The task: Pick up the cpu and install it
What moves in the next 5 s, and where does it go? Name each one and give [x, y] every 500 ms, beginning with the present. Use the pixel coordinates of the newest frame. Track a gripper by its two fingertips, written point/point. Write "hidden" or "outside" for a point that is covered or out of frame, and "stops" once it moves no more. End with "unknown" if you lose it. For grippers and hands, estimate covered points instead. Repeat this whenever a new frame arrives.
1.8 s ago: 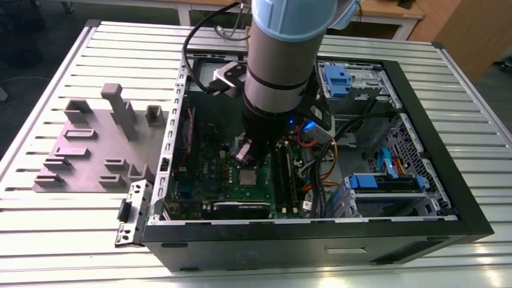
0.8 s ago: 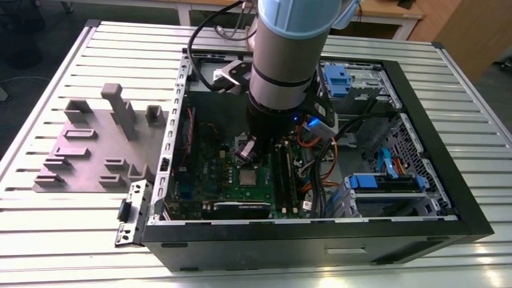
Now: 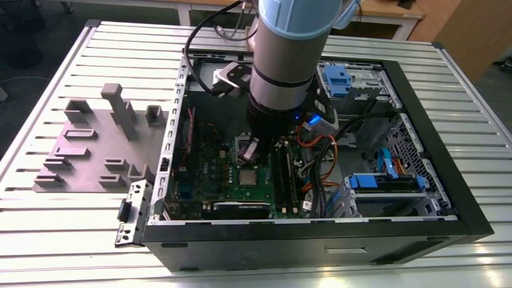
gripper: [263, 164]/[263, 164] [264, 158]/[264, 159] [263, 159]/[263, 159] [266, 158]/[266, 159] [269, 156]/[269, 157] [269, 153]/[269, 154] [269, 152]/[269, 152] [270, 152]/[270, 152] [270, 150]/[270, 150] [271, 147]/[270, 147] [271, 145]/[271, 145]

